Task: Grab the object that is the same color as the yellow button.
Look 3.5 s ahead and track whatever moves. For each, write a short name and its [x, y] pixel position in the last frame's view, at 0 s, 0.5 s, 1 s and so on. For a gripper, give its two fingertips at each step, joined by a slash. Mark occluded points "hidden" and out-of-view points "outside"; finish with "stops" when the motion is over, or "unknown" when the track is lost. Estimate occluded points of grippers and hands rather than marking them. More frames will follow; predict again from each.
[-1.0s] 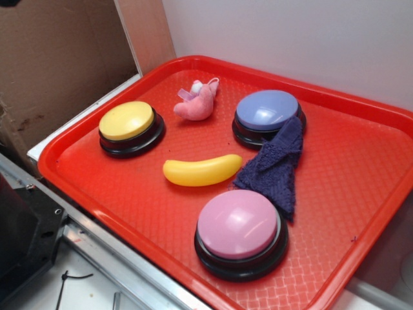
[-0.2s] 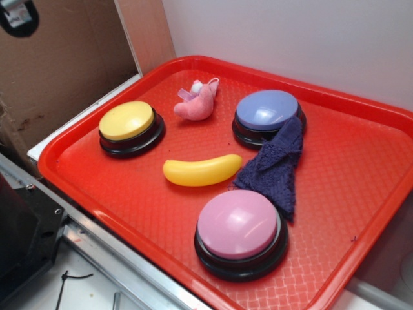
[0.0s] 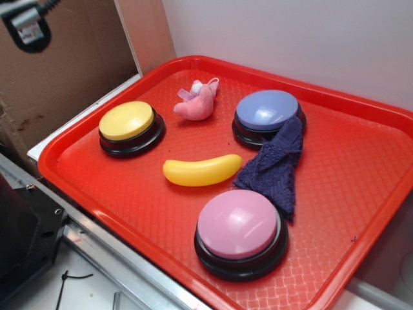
yellow toy banana: [202, 171] [202, 171] [202, 171] [202, 171] [202, 171] [203, 169] [164, 120] [125, 73]
robot's right gripper: [38, 16]/[51, 39] [96, 54]/[81, 89] [156, 97]/[137, 136] [192, 140]/[172, 181] [203, 163]/[186, 202] [200, 170]/[191, 194] [172, 140]/[170, 164] [103, 67]/[121, 81]

